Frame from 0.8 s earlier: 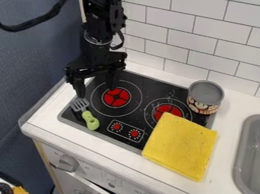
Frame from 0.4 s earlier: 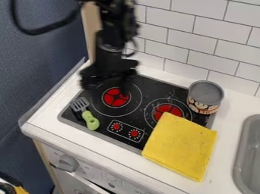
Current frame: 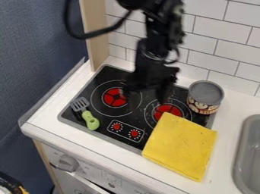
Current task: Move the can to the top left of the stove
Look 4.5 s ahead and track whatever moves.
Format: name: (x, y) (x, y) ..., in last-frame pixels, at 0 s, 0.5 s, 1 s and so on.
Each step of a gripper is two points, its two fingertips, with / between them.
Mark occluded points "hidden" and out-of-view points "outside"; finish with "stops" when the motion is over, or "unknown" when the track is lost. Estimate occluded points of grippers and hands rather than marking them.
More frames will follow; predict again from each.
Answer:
mushroom can with gray lid: (205, 98) (205, 98) (205, 98) (205, 98) (205, 98) (195, 93) (177, 91) (147, 83) (126, 79) (111, 77)
black robot gripper: (133, 110)/(161, 104) (184, 121)/(205, 106) (208, 125)/(224, 106) (217, 123)/(231, 103) (216, 120)/(230, 100) (200, 114)/(214, 94) (182, 111)/(195, 92) (153, 104)/(167, 85) (134, 97)/(147, 80) (119, 91)/(132, 75)

